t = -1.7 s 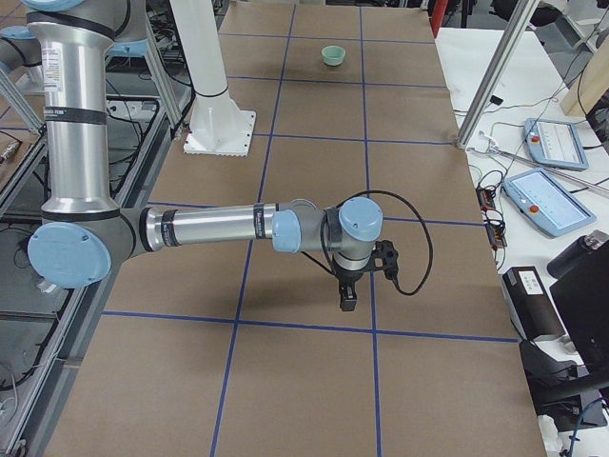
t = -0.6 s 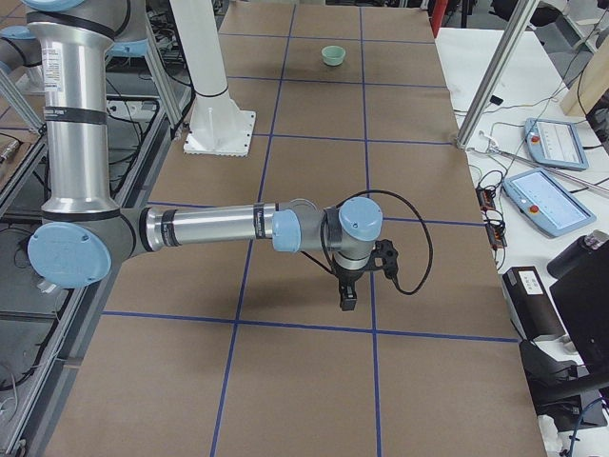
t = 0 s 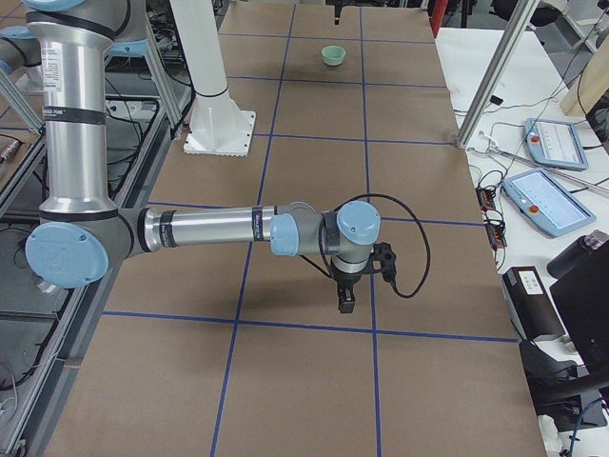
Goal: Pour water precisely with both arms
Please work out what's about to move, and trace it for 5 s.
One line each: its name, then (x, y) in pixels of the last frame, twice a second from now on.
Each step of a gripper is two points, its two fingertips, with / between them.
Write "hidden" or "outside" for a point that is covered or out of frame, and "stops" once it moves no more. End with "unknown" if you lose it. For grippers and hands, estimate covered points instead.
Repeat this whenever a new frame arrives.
pale green bowl: (333, 55) (333, 55) (333, 55) (337, 62) (341, 71) (345, 88) (346, 120) (346, 126) (345, 129) stops
robot's left gripper: (337, 20)/(335, 26) (331, 40)/(329, 48) (329, 47)/(327, 54) (331, 53)/(330, 55) (337, 60)/(337, 60) (339, 84)/(339, 84) (342, 116)/(342, 117) (343, 123)/(343, 123) stops

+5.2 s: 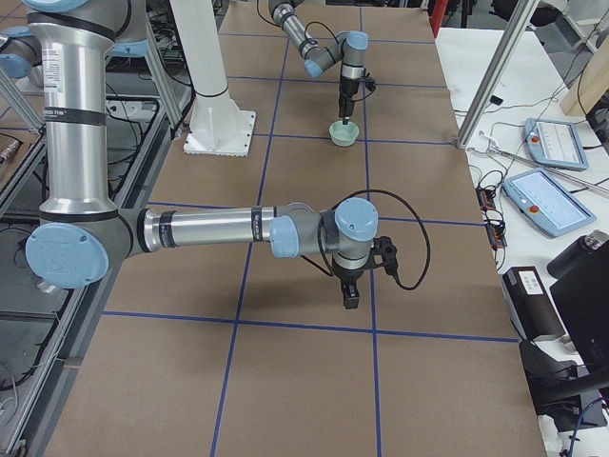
robot's left gripper: (341, 119)/(344, 125) (342, 93)/(346, 99) (340, 82)/(344, 87) (341, 81)/(346, 86) stops
robot's right gripper: (341, 271)/(348, 302) (343, 252)/(354, 280) (335, 227)/(349, 250) (331, 230)/(348, 250) (332, 237)/(349, 256) (333, 231)/(349, 251) (337, 228)/(351, 249) (340, 230)/(354, 250) stops

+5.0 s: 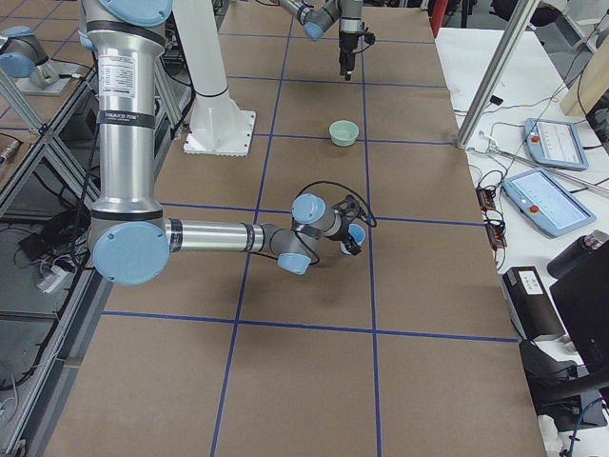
light blue cup: (352, 239) (354, 235) (356, 231) (365, 208) (366, 178) (355, 153) (345, 142) (338, 135) (337, 132) (339, 131) (342, 127)
robot's left gripper: (342, 77)/(347, 82) (342, 77)/(347, 82) (342, 76)/(347, 81) (345, 73)/(350, 77) (346, 72)/(352, 76) (349, 71)/(354, 75) (349, 71)/(355, 75) (349, 71)/(355, 75) (348, 70)/(354, 74) stops
robot's right gripper: (345, 229)/(358, 249) (344, 231)/(357, 250) (347, 228)/(357, 242) (362, 202)/(373, 216) (361, 174)/(371, 185) (348, 146)/(358, 155) (337, 136)/(347, 143) (332, 133)/(343, 138) (332, 131)/(342, 133) (334, 132)/(346, 132) (336, 129)/(349, 126)

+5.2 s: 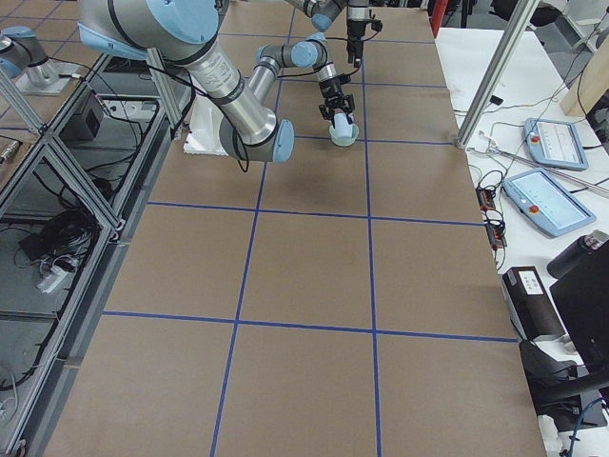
light blue cup: (343, 126) (345, 123) (348, 122) (351, 120) (353, 119) (355, 121) (356, 126) (358, 131) (362, 164) (363, 201) (353, 229)
robot's right gripper: (336, 129)/(350, 125) (338, 129)/(352, 123) (342, 126)/(356, 119) (344, 127)/(359, 119) (346, 126)/(360, 117) (346, 126)/(360, 117) (344, 122)/(358, 112) (350, 131)/(364, 128) (359, 156)/(369, 164) (357, 198)/(363, 212) (348, 223)/(350, 240)

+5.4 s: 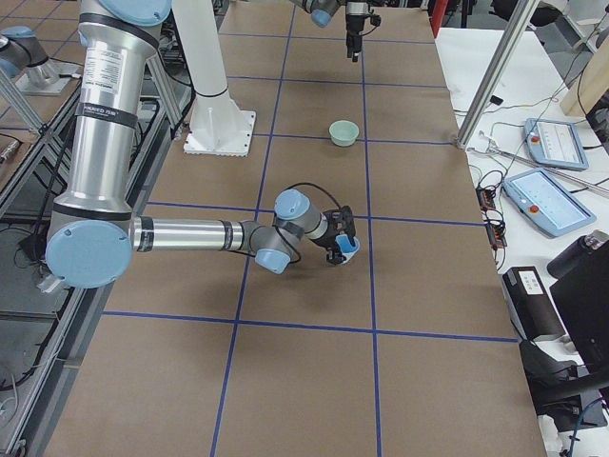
light blue cup: (345, 249) (345, 257) (344, 257) (343, 257) (341, 256) (336, 255) stops
robot's left gripper: (349, 60)/(354, 64) (349, 59)/(354, 63) (348, 58)/(353, 62) (348, 58)/(352, 62) (348, 58)/(352, 62) (348, 58)/(352, 62) (348, 58)/(352, 62) (347, 59)/(352, 63) (347, 66)/(351, 70) (343, 92)/(347, 100) (342, 111)/(345, 120)
robot's right gripper: (341, 241)/(344, 259) (341, 249)/(344, 268) (341, 249)/(344, 267) (339, 248)/(343, 266) (335, 248)/(340, 266) (331, 248)/(336, 266) (332, 237)/(338, 262) (340, 238)/(346, 266) (353, 248)/(360, 277) (361, 259)/(371, 287) (360, 256)/(369, 285)

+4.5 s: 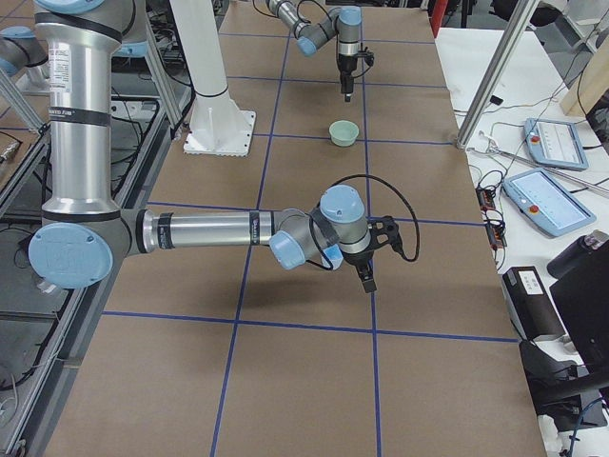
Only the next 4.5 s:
pale green bowl: (344, 133) (344, 133) (344, 133) (344, 133) (342, 113) (340, 92) (339, 73) (339, 54) (339, 47) (341, 48)
robot's left gripper: (343, 95)/(347, 102) (342, 112)/(345, 121) (339, 119)/(342, 128) (339, 123)/(341, 128) (341, 124)/(341, 124) (343, 95)/(343, 95) (339, 56)/(339, 56) (339, 41)/(339, 41) stops

